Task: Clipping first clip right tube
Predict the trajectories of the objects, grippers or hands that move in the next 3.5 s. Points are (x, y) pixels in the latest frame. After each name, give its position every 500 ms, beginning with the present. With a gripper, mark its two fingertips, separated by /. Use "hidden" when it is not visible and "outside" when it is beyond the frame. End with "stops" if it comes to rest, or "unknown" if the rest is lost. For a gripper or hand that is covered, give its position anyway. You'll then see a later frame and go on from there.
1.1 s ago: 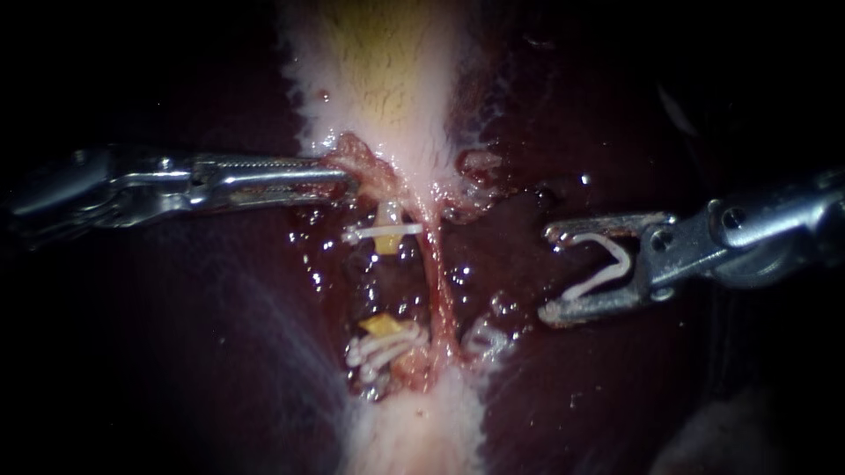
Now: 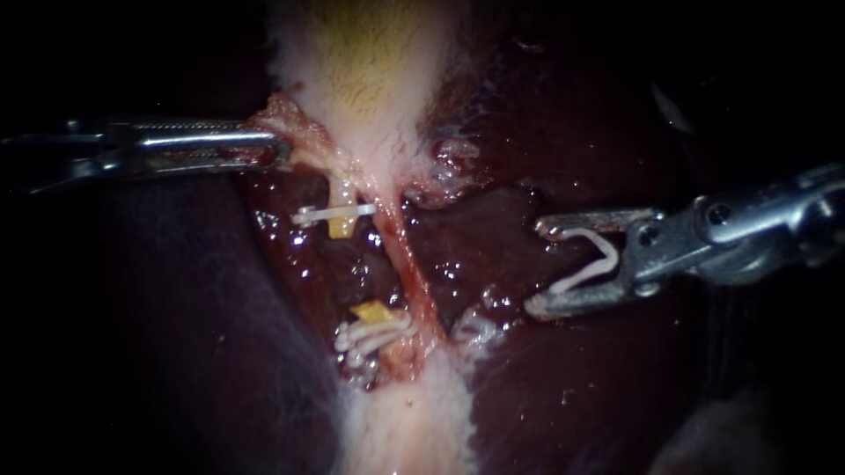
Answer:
white surgical clip: (582, 261) (515, 284) (448, 306) (422, 331) (408, 356) (405, 368) (401, 344) (397, 331)
right gripper: (537, 226)/(526, 309) (477, 250)/(463, 326) (416, 274)/(401, 343) (386, 304)/(374, 372) (362, 335)/(359, 398) (354, 350)/(355, 415) (353, 338)/(347, 368) (350, 325)/(347, 343)

